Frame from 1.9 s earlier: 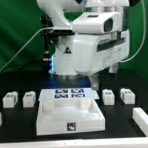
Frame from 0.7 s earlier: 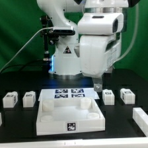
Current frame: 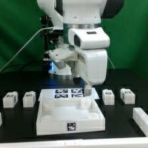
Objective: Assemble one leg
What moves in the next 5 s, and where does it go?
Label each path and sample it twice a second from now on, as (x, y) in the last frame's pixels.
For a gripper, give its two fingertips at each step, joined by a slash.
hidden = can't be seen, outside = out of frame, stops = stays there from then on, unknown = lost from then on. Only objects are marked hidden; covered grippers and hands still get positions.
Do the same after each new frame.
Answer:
white square tabletop: (70, 115) (70, 115) (70, 115) (72, 115) (73, 115) (84, 121) (105, 126) (111, 127) stops
gripper: (85, 94)/(77, 85) (71, 106)/(68, 95) (62, 108)/(60, 99) (60, 104)/(60, 103) (60, 104)/(60, 103) (71, 108)/(71, 107) (95, 116)/(95, 115) (98, 116)/(98, 115) (100, 120)/(96, 110) (100, 121)/(96, 109) (103, 109)/(104, 99)

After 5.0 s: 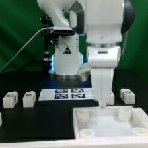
white table leg with tags: (128, 96) (128, 96) (128, 96) (128, 96) (128, 96) (128, 96) (128, 96) (129, 96) (129, 96) (133, 80) (138, 72)
gripper: (103, 109)/(104, 99) (120, 96)/(136, 91) (122, 94)/(145, 92) (118, 96)/(139, 94) (122, 94)/(143, 93) (123, 93)/(143, 93) (121, 96)/(140, 96) (125, 96)/(136, 96) (126, 96)/(135, 96) (127, 80)/(137, 80) (133, 70)/(143, 69)

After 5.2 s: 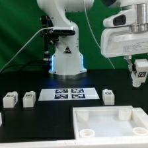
white table leg with tags: (140, 73) (147, 68) (146, 74) (142, 84) (138, 96) (143, 108) (144, 112) (142, 111) (141, 113) (141, 117) (142, 118)
gripper: (136, 70)/(146, 69) outside (135, 73)/(147, 71) (137, 77)/outside (132, 92)/(145, 91) (136, 106)/outside (139, 106)/outside (132, 104)/(143, 102) (138, 106)/outside (136, 113)/(147, 111) (136, 114)/outside

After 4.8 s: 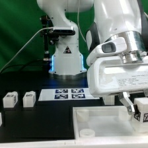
gripper: (137, 114)/outside (130, 115)/outside (129, 116)/outside (131, 108)/outside (128, 113)/outside (132, 118)/outside (134, 116)/(147, 116) (138, 117)/outside (142, 116)/(146, 122) (141, 112)/outside (135, 116)/outside

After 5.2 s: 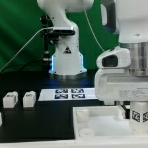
gripper: (131, 119)/outside (131, 119)/outside (132, 113)/outside (134, 112)/outside (133, 112)/(142, 118) (139, 110)/(138, 119) (134, 110)/outside (127, 112)/outside (137, 112)/outside (144, 113)/(146, 118) (136, 113)/outside

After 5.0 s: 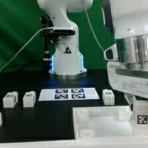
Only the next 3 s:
white square tabletop: (111, 126) (111, 126) (111, 126) (111, 126) (109, 125) (109, 124) (108, 125)
white table leg with tags: (142, 120) (142, 120) (141, 120) (139, 120) (138, 120) stops
gripper: (136, 113)/outside (126, 117)/outside (132, 118)/outside (133, 115)/(144, 119) (138, 114)/(138, 119) (136, 113)/(137, 120) (141, 98)/outside

